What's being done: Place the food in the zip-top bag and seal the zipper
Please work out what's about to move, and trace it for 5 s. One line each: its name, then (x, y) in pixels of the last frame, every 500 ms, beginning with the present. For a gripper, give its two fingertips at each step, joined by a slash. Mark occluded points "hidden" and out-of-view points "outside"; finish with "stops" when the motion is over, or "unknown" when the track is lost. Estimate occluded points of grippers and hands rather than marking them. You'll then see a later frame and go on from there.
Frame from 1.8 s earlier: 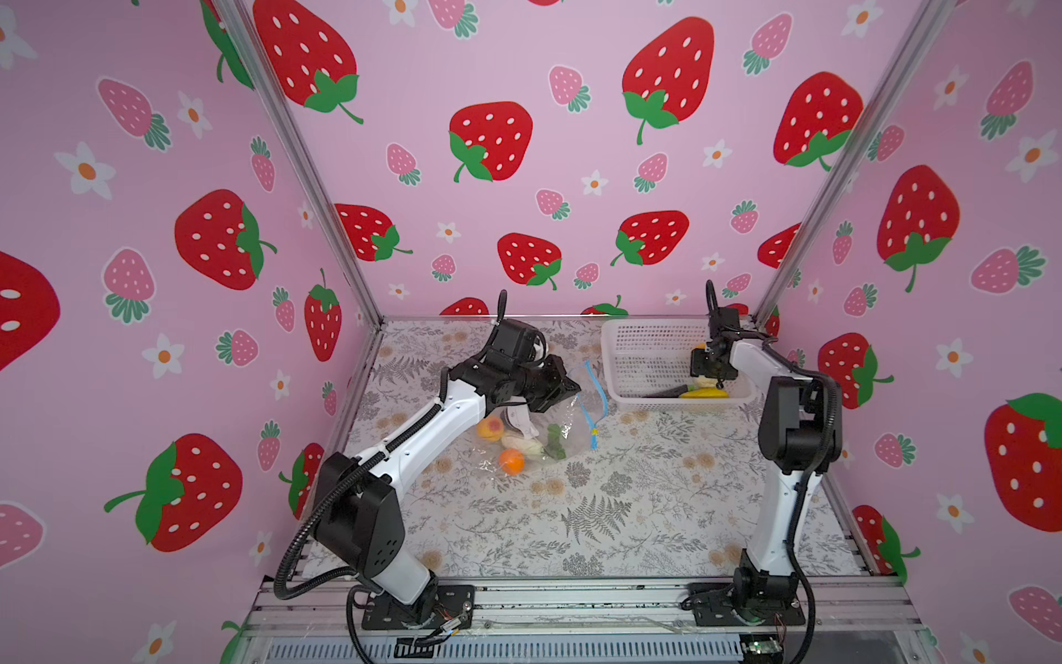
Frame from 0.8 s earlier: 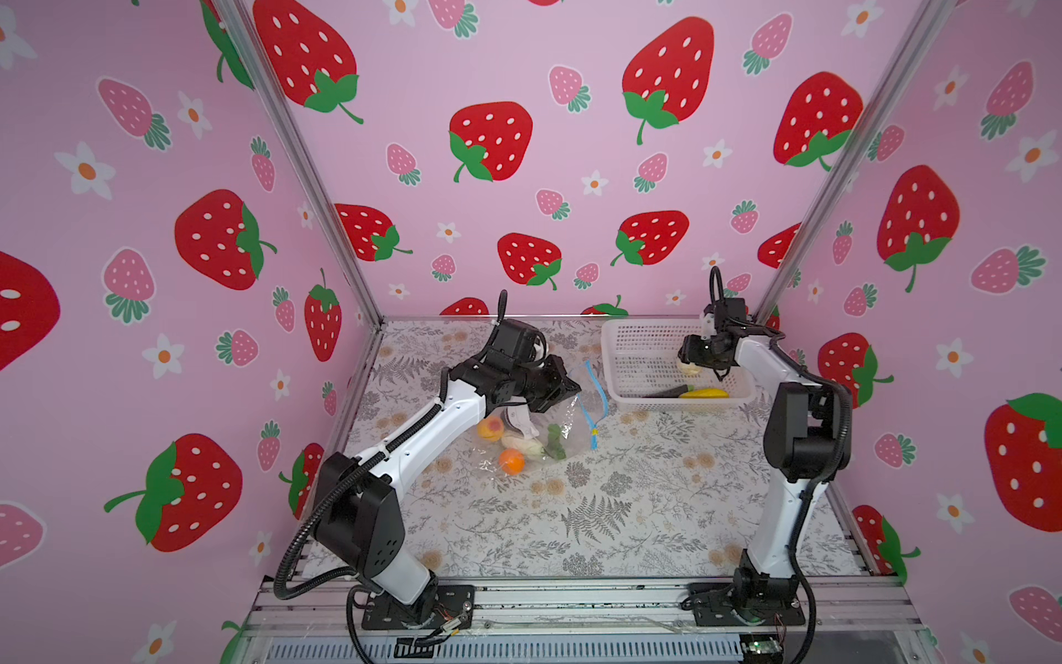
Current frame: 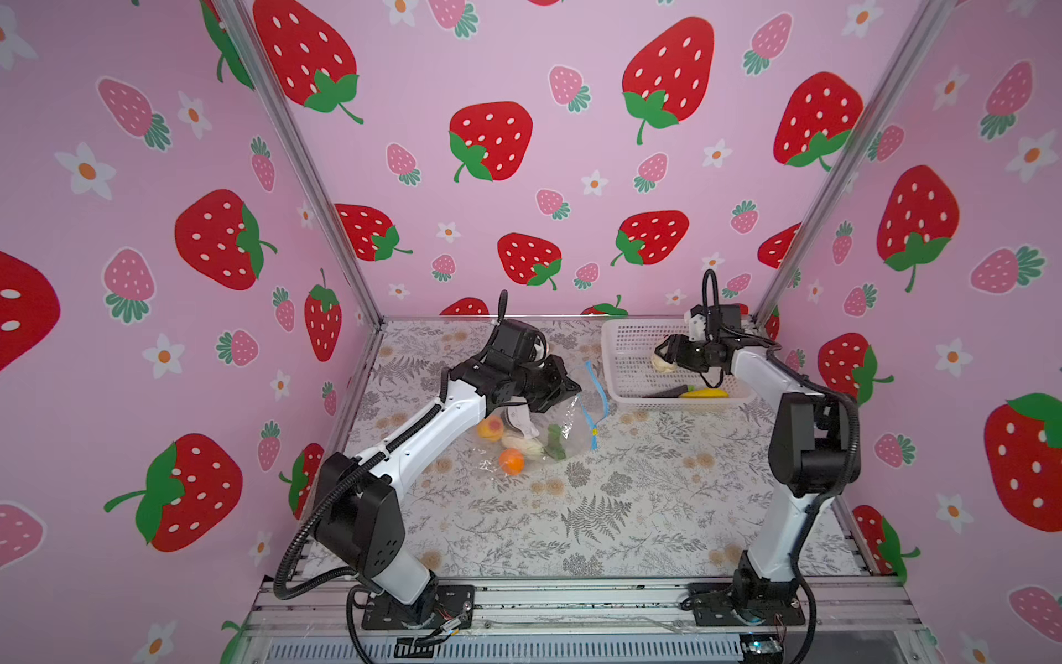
cream-colored toy food: (662, 360) (632, 359) (611, 362) (595, 373) (592, 387) (593, 393) (594, 397) (566, 412) (538, 427) stops
robot's right gripper: (655, 350)/(671, 358) (624, 348)/(640, 353) (605, 360)/(619, 363) (590, 374)/(603, 374) (587, 386)/(600, 385) (585, 395)/(599, 394) (584, 394)/(600, 392) (583, 394)/(600, 392) (583, 394)/(600, 392) (584, 385)/(602, 382) (617, 361)/(638, 361)

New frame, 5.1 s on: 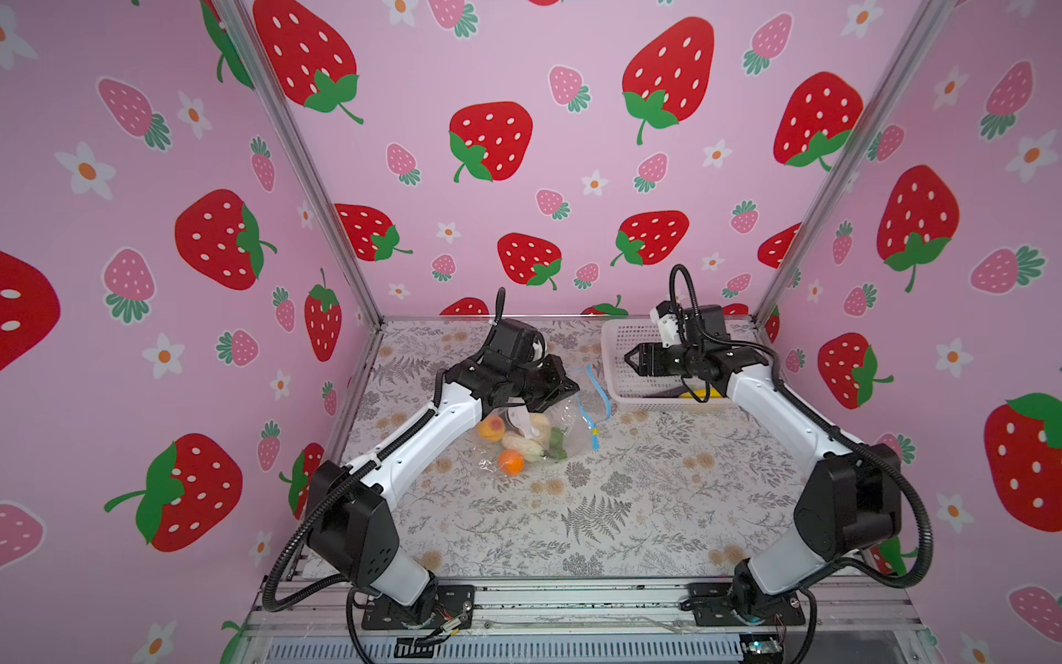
robot's right gripper: (626, 357)/(648, 358) (653, 348)/(678, 351) (677, 350)/(703, 354) (684, 348)/(710, 352) (679, 350)/(705, 353) (680, 352)/(701, 355) (680, 352)/(699, 355) (677, 350)/(694, 354) (675, 349)/(692, 353) (645, 348)/(663, 350) (616, 357)/(634, 357)

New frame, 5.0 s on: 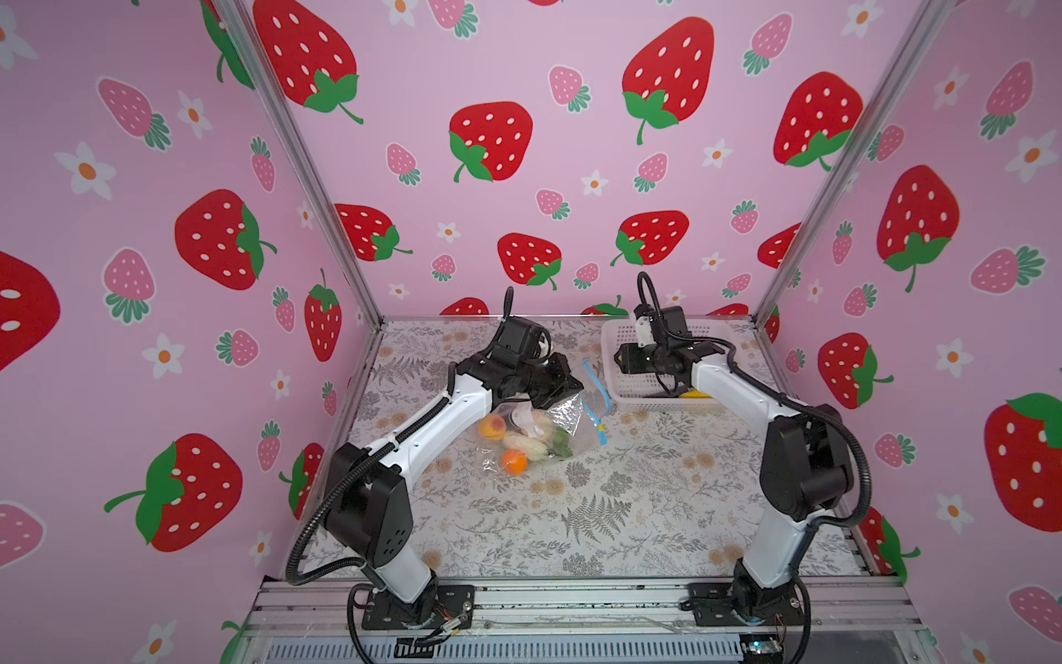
small yellow toy food: hidden (616, 369) (602, 383) (599, 388) (597, 392) (586, 401) (562, 415) stops
robot's right gripper: (616, 357)/(634, 357) (605, 369)/(622, 368) (588, 384)/(602, 382) (584, 389)/(597, 386) (583, 395)/(596, 392) (583, 395)/(598, 392) (582, 396)/(599, 392) (585, 392)/(602, 388) (605, 357)/(624, 359) (629, 353)/(657, 363) (655, 368)/(680, 384)

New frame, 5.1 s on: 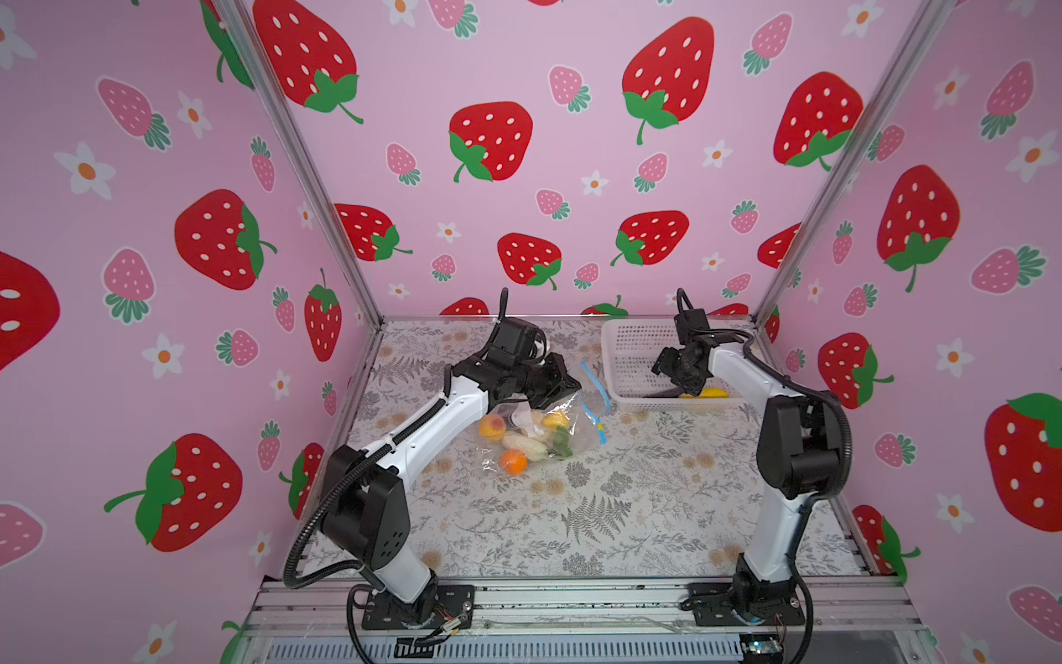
dark toy eggplant: (665, 393) (664, 396) (661, 396) (658, 393) (658, 390) (659, 389) (660, 390) (660, 387) (659, 373) (639, 347) (611, 337)
robot's right gripper: (658, 371)/(682, 387) (658, 381)/(681, 398) (656, 381)/(676, 397) (656, 378)/(670, 389) (657, 376)/(672, 387) (664, 377)/(676, 384) (667, 376)/(673, 380) (667, 374)/(673, 377) (668, 351)/(674, 355) (654, 317)/(660, 321) (625, 300)/(631, 304)

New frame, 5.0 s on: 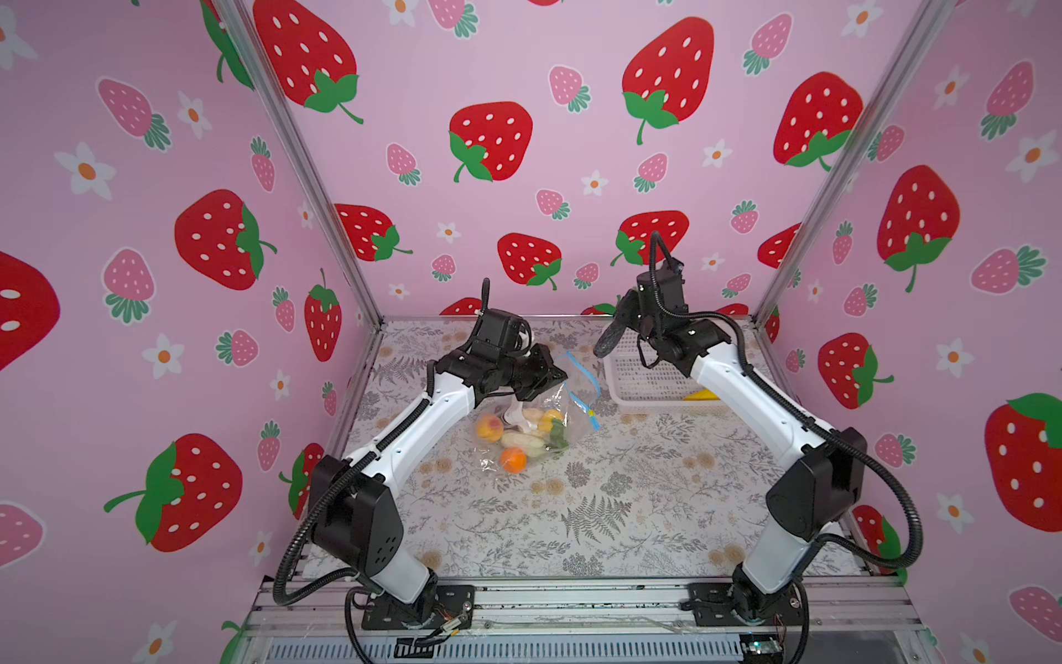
dark toy eggplant: (611, 337) (589, 346) (572, 353) (563, 355) (555, 369) (551, 392) (552, 404) stops
robot's right gripper: (625, 300)/(631, 304) (594, 306)/(601, 309) (577, 317)/(585, 320) (567, 320)/(576, 324) (560, 325)/(570, 329) (558, 325)/(570, 330) (559, 321)/(571, 326) (631, 303)/(645, 310) (685, 335)/(700, 346) (709, 360)/(725, 375) (720, 369)/(735, 385)

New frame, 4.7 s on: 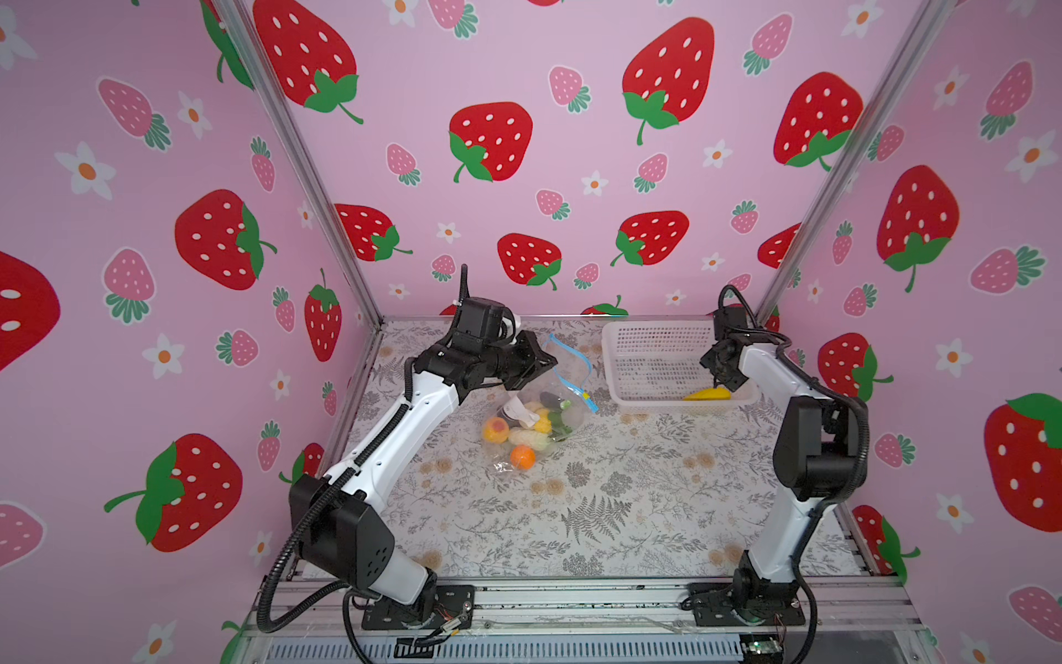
yellow toy corn: (707, 393) (705, 393) (704, 393) (698, 391) (690, 389) (680, 388) (677, 387) (674, 387) (671, 386) (671, 382) (672, 372)
robot's right gripper: (717, 365)/(733, 381) (716, 372)/(732, 388) (711, 374)/(726, 391) (700, 375)/(714, 392) (682, 370)/(695, 385) (679, 373)/(691, 386) (677, 372)/(688, 384) (675, 371)/(684, 382) (673, 371)/(682, 381) (674, 366)/(682, 376) (680, 351)/(688, 361)

